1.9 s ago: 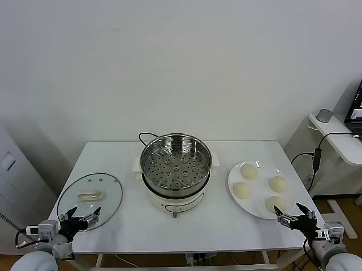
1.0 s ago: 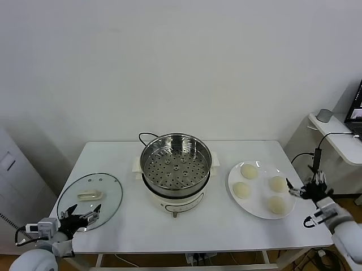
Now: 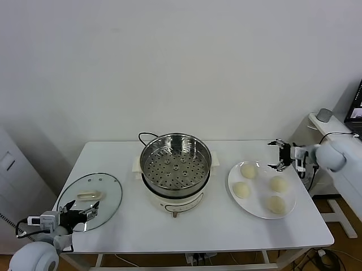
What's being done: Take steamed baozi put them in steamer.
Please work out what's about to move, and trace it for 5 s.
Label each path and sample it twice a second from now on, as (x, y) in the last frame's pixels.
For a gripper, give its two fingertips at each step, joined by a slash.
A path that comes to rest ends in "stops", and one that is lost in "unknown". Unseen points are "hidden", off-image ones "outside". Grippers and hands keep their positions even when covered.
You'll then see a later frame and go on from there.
white baozi: (249, 171) (249, 171) (249, 171) (249, 171) (247, 167) (241, 152) (235, 137) (212, 130) (188, 139) (179, 150) (175, 154)
robot's right gripper: (267, 147)/(267, 166) (257, 153)/(263, 171) (249, 159)/(256, 176) (249, 163)/(255, 179) (249, 167)/(253, 178) (251, 163)/(255, 172) (238, 131)/(244, 140) (200, 125)/(210, 132) (180, 142)/(191, 146) (174, 153)/(185, 155) (171, 154)/(183, 157)

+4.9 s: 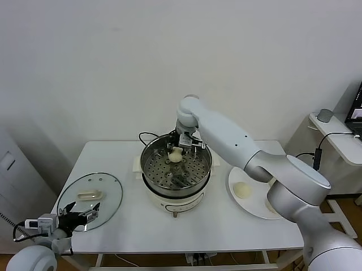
white baozi: (242, 190) (242, 190) (242, 190) (242, 190) (242, 190) (242, 190) (242, 190) (241, 190) (242, 176) (227, 148) (195, 148)
robot's right gripper: (171, 154)/(182, 157) (170, 150)/(189, 154) (188, 137)/(208, 145) (222, 142)/(236, 157) (238, 159)/(248, 176) (241, 174)/(249, 192) (241, 181)/(248, 197) (241, 185)/(246, 196) (243, 169)/(248, 179) (226, 139)/(229, 149) (188, 140)/(190, 151)

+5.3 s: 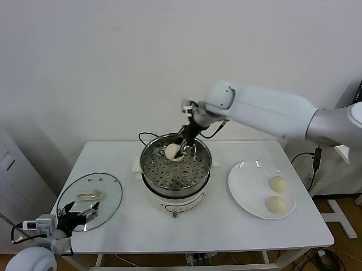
white baozi: (174, 152) (165, 161) (161, 166) stops
white baozi: (275, 204) (275, 204) (275, 204) (275, 204) (275, 204) (275, 204) (275, 204) (275, 204) (275, 204) (275, 204) (262, 195)
robot's right gripper: (176, 150)/(176, 161) (168, 158)/(167, 169) (166, 159)/(163, 174) (180, 145)/(179, 163) (237, 143)/(242, 161) (269, 163)/(278, 182) (272, 178)/(283, 196) (274, 188)/(285, 206) (275, 196)/(285, 213) (276, 200)/(282, 211) (273, 192)/(278, 203)

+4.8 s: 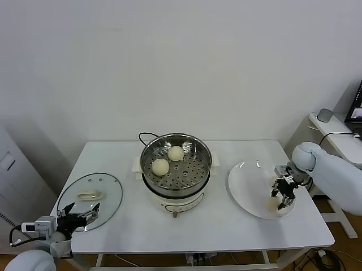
white baozi: (274, 204) (243, 180) (211, 156) (183, 150) (177, 172) (177, 180) stops
robot's right gripper: (274, 198)/(280, 209) (258, 163)/(264, 173) (212, 136)/(221, 145) (175, 150)/(187, 155) (173, 174)/(186, 176) (170, 182)/(186, 183) (173, 161)/(194, 165) (218, 135)/(237, 147) (263, 141)/(276, 158) (278, 161)/(289, 178) (281, 171)/(290, 188)

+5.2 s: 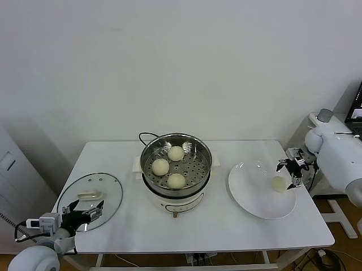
white baozi: (278, 184) (278, 184) (278, 183) (275, 175) (254, 150) (223, 143) (199, 152) (197, 162) stops
robot's left gripper: (79, 202)/(102, 202) (79, 203)/(102, 203) (78, 204)/(102, 203) (78, 203)/(102, 203) (77, 202)/(101, 202) (79, 201)/(102, 201) (78, 201)/(102, 201) (77, 201)/(101, 201) (77, 203)/(100, 202) (74, 202)/(98, 200) (72, 197)/(97, 196)
robot's right gripper: (280, 172)/(289, 190) (278, 176)/(284, 191) (279, 181)/(283, 190) (279, 172)/(283, 180) (253, 145)/(257, 154) (222, 138)/(224, 147) (202, 149)/(203, 158) (200, 159)/(200, 168) (200, 152)/(200, 169) (197, 121)/(190, 137) (230, 108)/(215, 118)

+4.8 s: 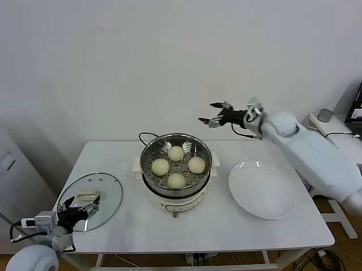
glass lid with cream handle: (90, 202) (90, 202) (90, 202) (90, 202) (90, 202) (90, 202) (90, 202) (88, 200) (84, 190) (97, 169) (115, 155)
robot's left gripper: (74, 199)/(98, 198) (63, 192)/(88, 195) (62, 184)/(82, 196) (76, 185)/(85, 200) (79, 187)/(84, 201) (82, 185)/(86, 199) (84, 181)/(88, 193) (86, 184)/(88, 188) (82, 176)/(82, 176) (85, 152)/(86, 153) (111, 136)/(111, 137)
robot's right gripper: (214, 106)/(202, 119) (255, 122)/(237, 128) (277, 149)/(259, 152) (283, 160)/(264, 162) (281, 162)/(261, 164) (278, 163)/(259, 164) (279, 163)/(260, 165) (279, 162)/(260, 164) (280, 159)/(261, 161) (283, 157)/(264, 159) (283, 158)/(264, 160)

